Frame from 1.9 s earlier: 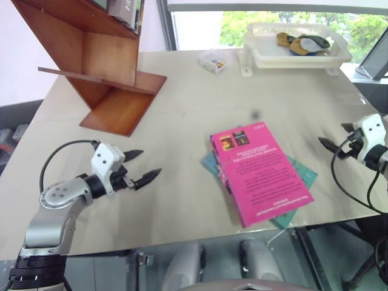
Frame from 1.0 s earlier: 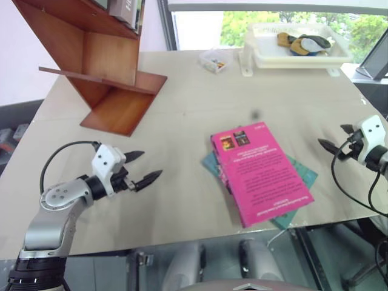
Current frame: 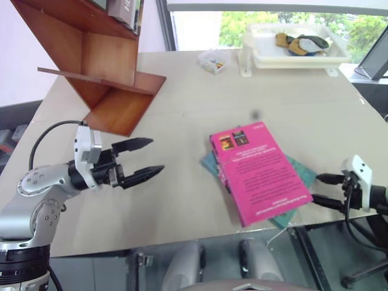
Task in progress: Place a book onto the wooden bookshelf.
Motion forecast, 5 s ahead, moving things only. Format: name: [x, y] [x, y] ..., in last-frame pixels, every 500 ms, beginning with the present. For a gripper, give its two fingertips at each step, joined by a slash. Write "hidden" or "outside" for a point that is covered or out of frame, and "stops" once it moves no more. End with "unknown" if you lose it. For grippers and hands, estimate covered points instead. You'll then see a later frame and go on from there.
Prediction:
pink book: [257, 170] [240, 163] [222, 157] [214, 153] [220, 152] [224, 153] [225, 153] [226, 151] [224, 142] [226, 114] [228, 86]
teal book: [259, 173] [243, 166] [226, 159] [216, 155] [220, 155] [222, 156] [224, 157] [225, 157] [223, 157] stops
left gripper: [153, 140]/[165, 166] [166, 155]/[174, 171] [178, 169]/[183, 176] [190, 175]/[192, 180] [194, 169]/[201, 181] [205, 172]/[210, 187] [213, 175]/[214, 188] [220, 178]/[218, 188] [216, 165]/[212, 173] [205, 123]/[202, 131] [194, 81]/[192, 89]
right gripper: [316, 177]/[309, 196] [316, 165]/[308, 185] [316, 153]/[306, 174] [318, 143]/[313, 169] [316, 147]/[317, 178] [319, 147]/[319, 180] [322, 145]/[321, 178] [324, 142]/[322, 175] [326, 137]/[325, 168] [328, 127]/[332, 154] [330, 118]/[338, 140]

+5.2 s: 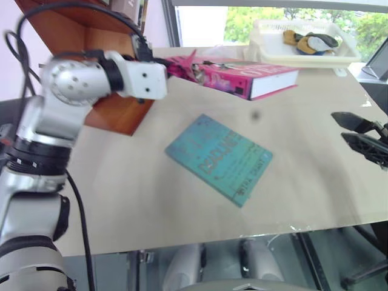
pink book: [229, 75] [176, 72] [124, 71] [106, 65] [105, 67] [101, 69] [98, 69] [94, 71] [101, 71] [96, 69] [91, 67]
left gripper: [189, 64]/[188, 72] [139, 58]/[138, 66] [90, 57]/[89, 66] [75, 55]/[74, 63] [70, 51]/[68, 64] [40, 41]/[41, 69] [19, 34]/[32, 69] [109, 48]/[122, 82] [190, 104]/[198, 126] [166, 88]/[187, 101] [142, 72]/[176, 76]
right gripper: [331, 114]/[341, 134] [337, 110]/[348, 128] [339, 108]/[350, 126] [338, 109]/[348, 127] [339, 111]/[348, 128] [339, 109]/[348, 127] [336, 108]/[345, 126] [333, 107]/[342, 125] [337, 108]/[346, 125] stops

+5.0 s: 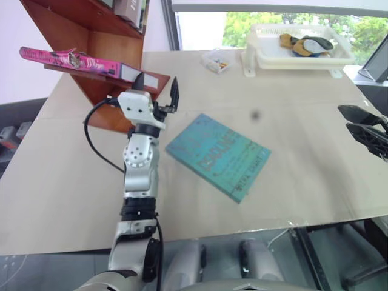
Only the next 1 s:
left gripper: [142, 72]/[176, 76] [144, 106]/[171, 112] [137, 141]/[159, 149]
right gripper: [338, 107]/[346, 125] [336, 108]/[347, 128] [336, 110]/[349, 133]

